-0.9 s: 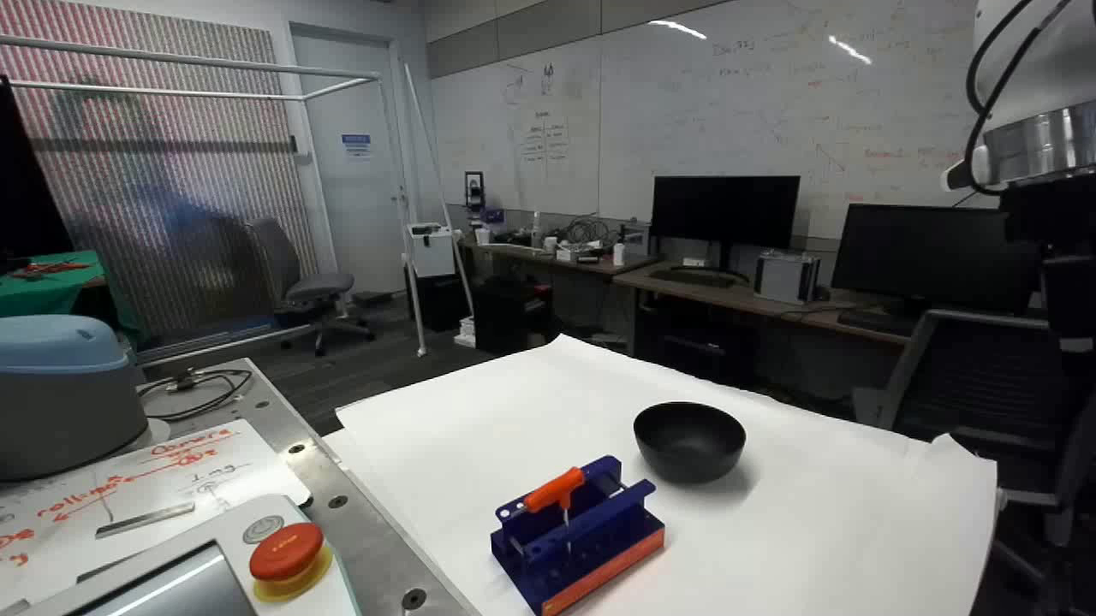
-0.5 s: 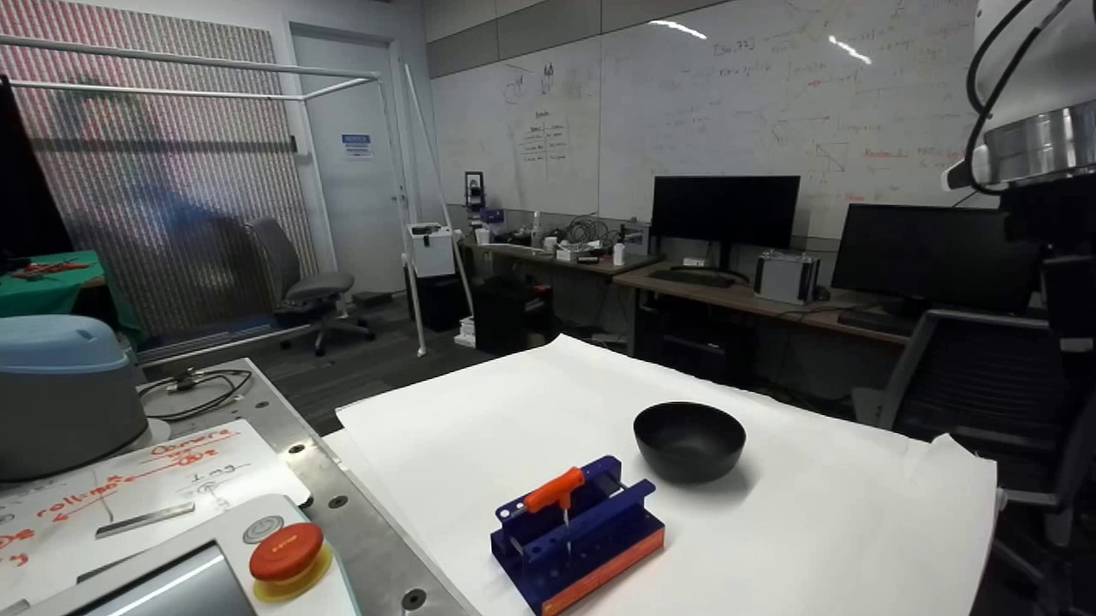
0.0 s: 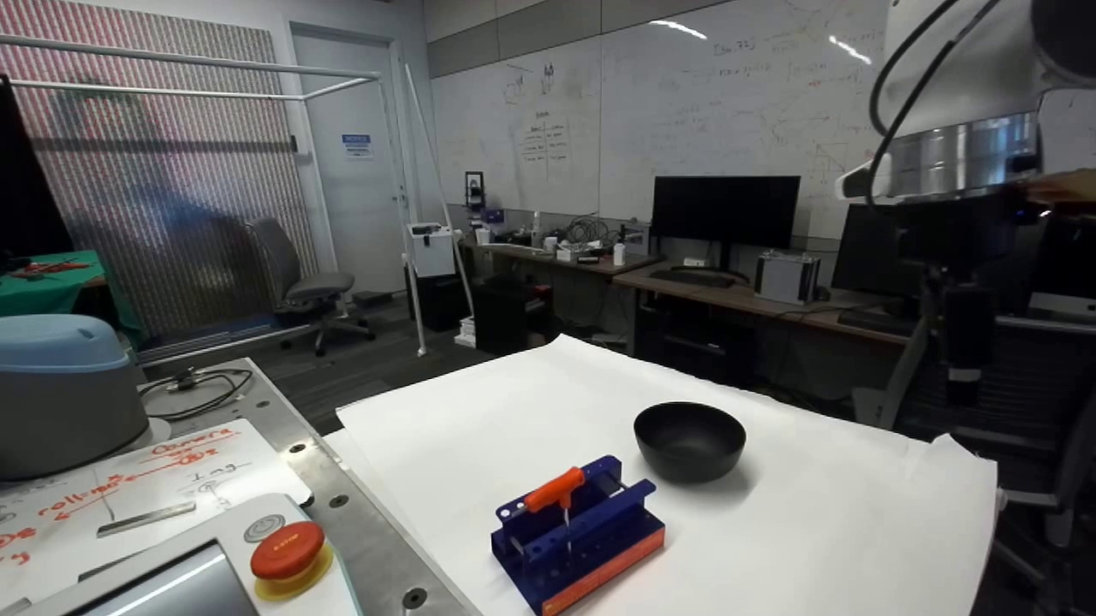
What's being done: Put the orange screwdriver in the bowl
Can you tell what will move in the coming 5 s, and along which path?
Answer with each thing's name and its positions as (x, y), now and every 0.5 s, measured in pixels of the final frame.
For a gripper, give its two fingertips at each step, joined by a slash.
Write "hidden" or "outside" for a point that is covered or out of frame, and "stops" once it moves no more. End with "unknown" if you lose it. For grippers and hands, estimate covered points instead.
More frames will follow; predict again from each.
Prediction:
orange T-handle screwdriver: (557, 495) (557, 495) (557, 495) (557, 495) (557, 491) (552, 479) (539, 400) (598, 403) (657, 406) (682, 429) (674, 451)
gripper: (938, 367)/(957, 406) (755, 415)/(763, 468) (645, 431)/(636, 486) (593, 459)/(582, 521) (576, 489)/(570, 520) (566, 481)/(562, 495) (551, 401)/(544, 414) (628, 343)/(619, 354) (705, 384)/(697, 394) (710, 408)/(701, 420) (710, 398)/(677, 432)

